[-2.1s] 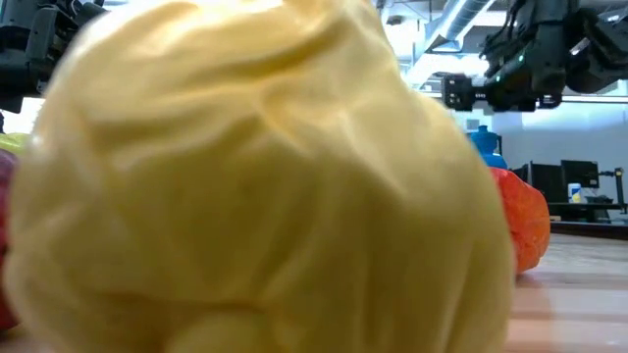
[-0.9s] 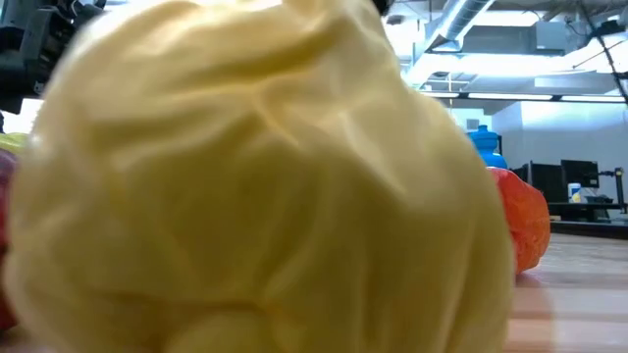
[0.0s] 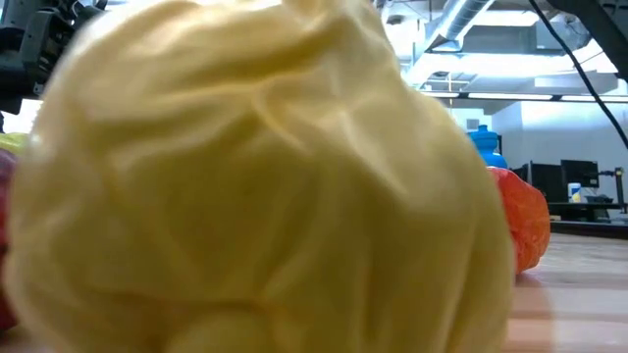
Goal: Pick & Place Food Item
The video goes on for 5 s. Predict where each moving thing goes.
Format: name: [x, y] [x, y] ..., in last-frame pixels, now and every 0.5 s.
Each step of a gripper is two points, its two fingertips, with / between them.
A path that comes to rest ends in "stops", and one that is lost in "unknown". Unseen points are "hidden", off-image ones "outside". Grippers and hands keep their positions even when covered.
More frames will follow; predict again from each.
left gripper: [172, 93]/[201, 98] [172, 93]/[201, 98] [172, 93]/[201, 98] [172, 93]/[201, 98] [172, 93]/[201, 98] [172, 93]/[201, 98] [172, 98]/[201, 103] [169, 121]/[201, 123] [164, 147]/[201, 147] [162, 164]/[201, 164] [162, 175]/[201, 175]
right gripper: [265, 167]/[314, 167] [265, 181]/[314, 181] [270, 196]/[314, 196] [276, 199]/[308, 199] [280, 201]/[304, 201] [280, 199]/[304, 199] [280, 196]/[304, 196] [277, 190]/[301, 190] [269, 180]/[293, 180] [258, 172]/[282, 172] [250, 167]/[275, 167]

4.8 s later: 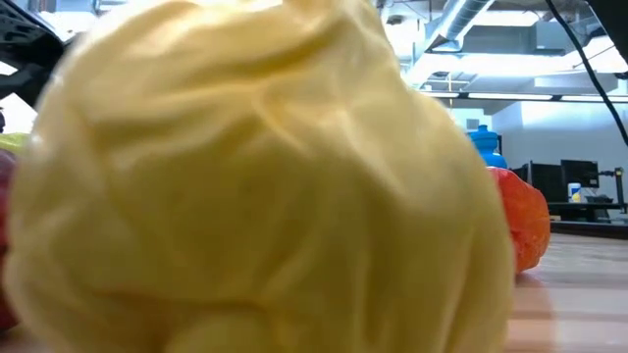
left gripper: [162, 172]/[201, 172] [166, 176]/[205, 176] [174, 178]/[213, 178] [176, 181]/[214, 181] [173, 181]/[208, 181] [172, 181]/[206, 181] [178, 181]/[212, 181] [191, 181]/[225, 181] [206, 181]/[240, 181] [216, 181]/[250, 181] [226, 181]/[260, 181]
right gripper: [250, 167]/[275, 167] [250, 167]/[275, 167] [248, 165]/[273, 165] [242, 159]/[267, 159] [234, 150]/[258, 150] [228, 138]/[252, 138] [229, 132]/[253, 132] [232, 132]/[257, 132] [235, 132]/[260, 132] [245, 137]/[272, 137] [255, 142]/[285, 142]

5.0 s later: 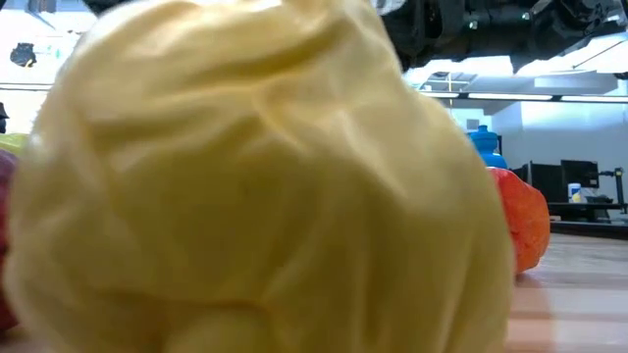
right gripper: [255, 142]/[285, 142] [288, 159]/[324, 163] [283, 170]/[322, 170] [280, 177]/[319, 177] [280, 179]/[317, 179] [280, 181]/[315, 181] [283, 184]/[317, 184] stops

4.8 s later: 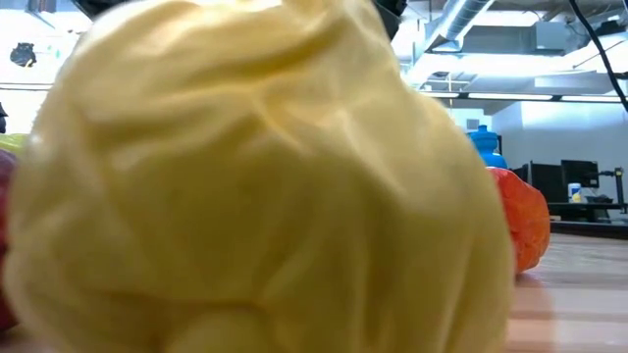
left gripper: [226, 181]/[260, 181] [226, 181]/[260, 181] [226, 181]/[260, 181] [228, 181]/[262, 181] [231, 184]/[266, 184] [233, 189]/[267, 189] stops
right gripper: [285, 186]/[319, 186] [280, 186]/[315, 186] [276, 186]/[311, 186] [277, 186]/[311, 186] [284, 187]/[318, 187] [294, 189]/[329, 189] [305, 191]/[339, 191] [310, 192]/[343, 192] [312, 194]/[343, 194] stops

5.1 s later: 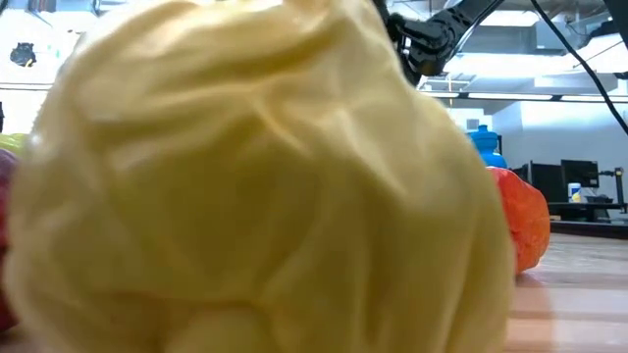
left gripper: [235, 191]/[270, 191] [231, 176]/[265, 176] [227, 162]/[261, 162] [224, 148]/[258, 148] [220, 137]/[254, 137] [216, 139]/[250, 139] [216, 147]/[250, 147] [216, 148]/[251, 148] [218, 151]/[252, 151] [219, 154]/[254, 154] [222, 159]/[257, 159]
right gripper: [314, 196]/[343, 196] [314, 196]/[343, 196] [314, 196]/[343, 196] [314, 196]/[343, 196] [314, 196]/[343, 196] [314, 196]/[343, 196] [314, 196]/[343, 196] [312, 193]/[342, 193] [302, 177]/[334, 177] [292, 160]/[325, 160] [281, 141]/[315, 141]

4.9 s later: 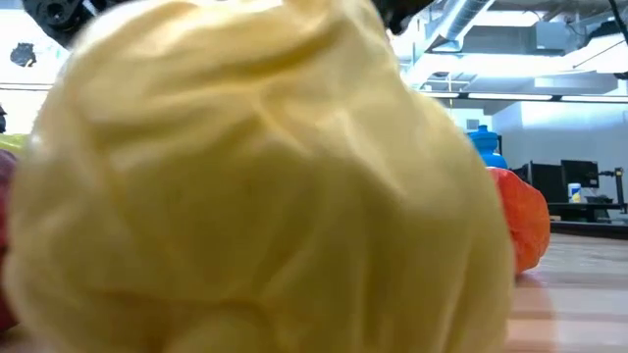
left gripper: [221, 157]/[255, 157] [228, 167]/[262, 167] [231, 172]/[265, 172] [235, 179]/[269, 179] [235, 189]/[270, 189] [235, 191]/[270, 191] [235, 191]/[270, 191] [235, 188]/[270, 188] [235, 181]/[270, 181] [231, 167]/[265, 167] [226, 157]/[260, 157]
right gripper: [285, 147]/[319, 147] [267, 119]/[301, 119] [260, 108]/[294, 108] [260, 120]/[294, 120] [260, 130]/[294, 130] [261, 133]/[294, 133] [264, 136]/[291, 136] [268, 136]/[292, 136] [275, 132]/[299, 132] [314, 108]/[339, 113] [378, 71]/[397, 80]

